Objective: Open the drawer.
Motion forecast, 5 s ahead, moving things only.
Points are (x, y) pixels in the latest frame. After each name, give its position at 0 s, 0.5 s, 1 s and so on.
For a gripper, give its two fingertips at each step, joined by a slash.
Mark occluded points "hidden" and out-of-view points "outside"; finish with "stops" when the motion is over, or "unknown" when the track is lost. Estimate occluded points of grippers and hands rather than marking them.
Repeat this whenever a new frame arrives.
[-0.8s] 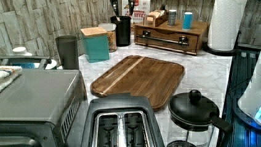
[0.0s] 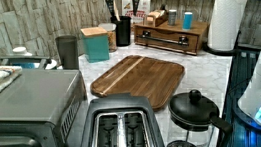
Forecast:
black robot gripper: (113, 17)/(135, 16) (121, 20)/(139, 18) (134, 23)/(149, 20) (146, 25)/(157, 21) (144, 21)/(155, 18) (146, 27)/(155, 22) (149, 31)/(157, 26) (151, 35)/(160, 29) (154, 39)/(162, 32) (155, 46)/(162, 38) (155, 52)/(163, 43)

